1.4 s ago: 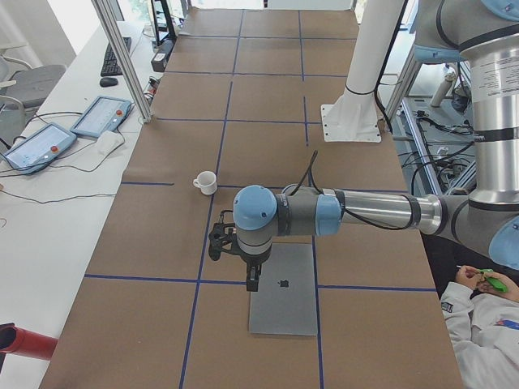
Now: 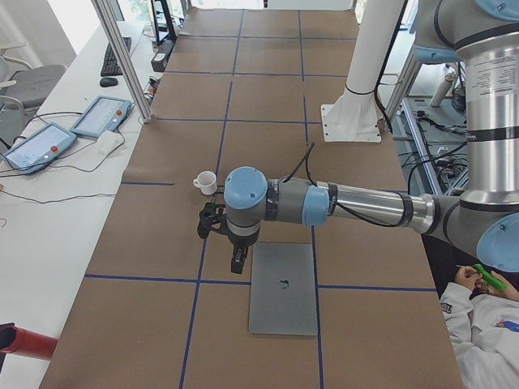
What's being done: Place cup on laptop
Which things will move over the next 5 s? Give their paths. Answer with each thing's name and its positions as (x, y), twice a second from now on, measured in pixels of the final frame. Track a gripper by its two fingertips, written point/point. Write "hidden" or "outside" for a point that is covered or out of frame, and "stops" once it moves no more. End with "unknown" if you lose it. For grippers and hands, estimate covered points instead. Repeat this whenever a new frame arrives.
white cup: (206, 182) (206, 182) (206, 182) (206, 182) (206, 182) (206, 182) (206, 182) (206, 182) (236, 215) (268, 249) (282, 268)
robot gripper: (236, 273)/(238, 267) (220, 245)/(221, 239) (204, 217)/(204, 211) (187, 189)/(187, 184) (186, 188)/(186, 182) (188, 188)/(188, 183) (190, 186)/(190, 182) (192, 184)/(192, 182) (222, 220)/(222, 217) (253, 258)/(253, 255) (267, 278)/(267, 275)

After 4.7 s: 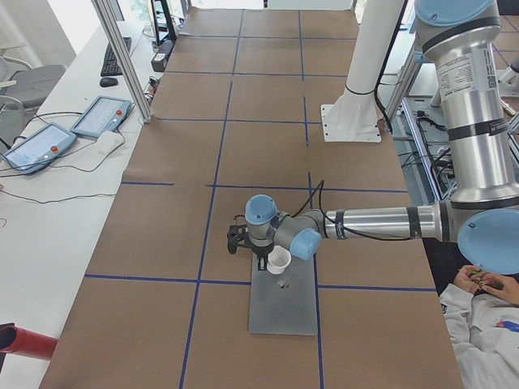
white cup: (278, 260) (283, 272) (285, 276) stops
robot gripper: (263, 270)/(263, 267) (268, 282)/(268, 279) (270, 289)/(270, 284) (270, 291)/(270, 285) (264, 296)/(264, 289) (258, 297)/(258, 290) (254, 294)/(255, 288) stops

